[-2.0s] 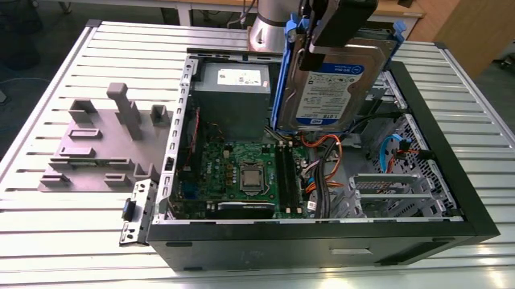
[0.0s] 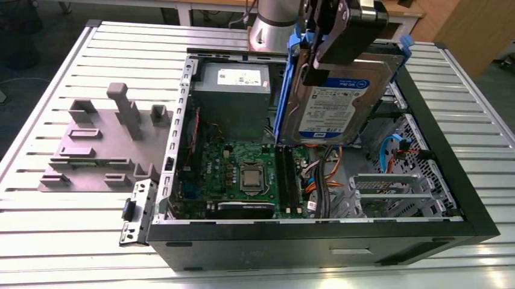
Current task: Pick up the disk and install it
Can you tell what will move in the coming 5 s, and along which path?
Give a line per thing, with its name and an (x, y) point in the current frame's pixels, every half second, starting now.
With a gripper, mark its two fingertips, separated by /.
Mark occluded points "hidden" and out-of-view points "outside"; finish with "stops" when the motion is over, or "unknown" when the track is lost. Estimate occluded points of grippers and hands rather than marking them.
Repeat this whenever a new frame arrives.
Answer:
hard disk in blue caddy: (339, 92) (345, 96) (352, 98) (362, 99) (364, 100) (365, 101) (366, 103) (367, 105) (373, 108) (384, 112) (393, 119)
gripper: (309, 65)/(313, 81) (313, 71)/(317, 88) (323, 73)/(328, 90) (335, 73)/(340, 90) (336, 74)/(342, 90) (336, 74)/(342, 90) (336, 74)/(342, 90) (338, 78)/(343, 95) (346, 84)/(352, 102) (358, 89)/(365, 107) (365, 98)/(373, 117)

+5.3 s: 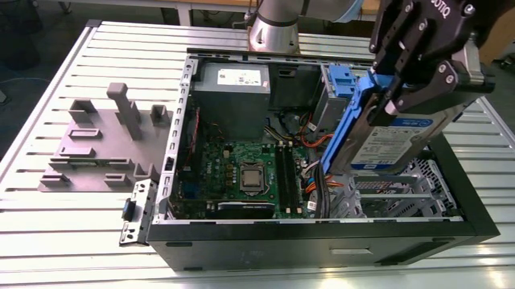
hard disk in blue caddy: (398, 124) (406, 127) (412, 129) (418, 131) (421, 133) (424, 135) (428, 137) (431, 140) (433, 142) stops
gripper: (370, 101)/(378, 120) (379, 105)/(387, 124) (388, 107)/(396, 125) (392, 108)/(401, 127) (397, 111)/(406, 129) (401, 113)/(410, 132) (404, 115)/(413, 134) (407, 117)/(417, 136) (409, 120)/(418, 138) (409, 122)/(419, 141) (409, 124)/(419, 143)

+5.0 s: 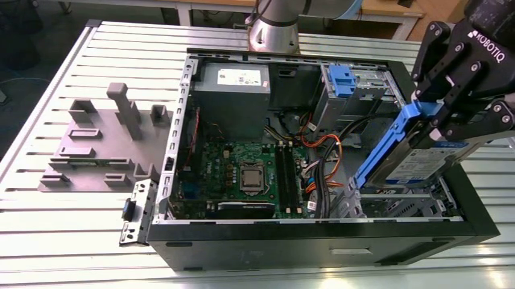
hard disk in blue caddy: (434, 145) (433, 147) (432, 149) (432, 149) (432, 149) (431, 150) (424, 157) (402, 178) (390, 190) (384, 194) (382, 196)
gripper: (409, 124)/(419, 143) (408, 126)/(418, 144) (408, 127)/(417, 145) (408, 127)/(417, 146) (408, 127)/(417, 146) (406, 129)/(415, 148) (404, 132)/(413, 150) (404, 131)/(413, 151) (401, 132)/(412, 155) (397, 137)/(408, 160) (394, 142)/(403, 163)

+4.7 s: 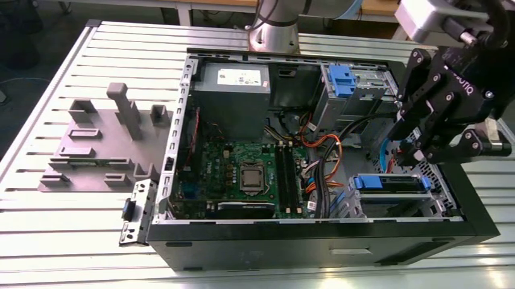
gripper: (396, 138)/(406, 162) (394, 147)/(400, 161) (393, 158)/(394, 159) (390, 162)/(390, 162) (387, 165)/(387, 166) (384, 169)/(384, 169) (382, 171)/(383, 171) stops

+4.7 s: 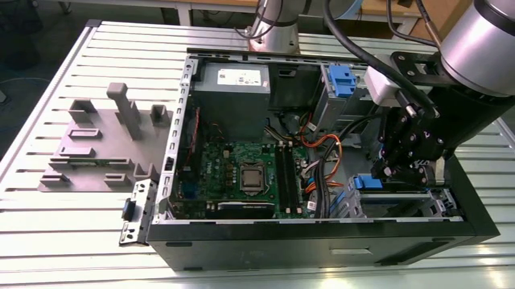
gripper: (379, 174)/(380, 174) (383, 174)/(383, 175) (390, 174)/(391, 174) (397, 174)/(397, 174) (406, 174)/(406, 174) (415, 173)/(415, 174) (417, 171)/(417, 171) (419, 167)/(419, 167) (420, 161)/(420, 161) (419, 155)/(419, 155) (418, 151)/(419, 151)

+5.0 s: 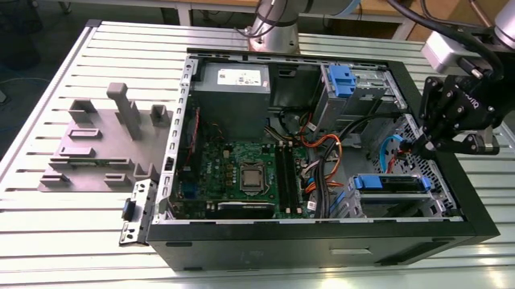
gripper: (418, 151)/(419, 151) (420, 148)/(420, 148) (423, 148)/(423, 148) (427, 147)/(428, 149) (427, 146)/(429, 151) (426, 144)/(431, 153) (427, 144)/(432, 153) stops

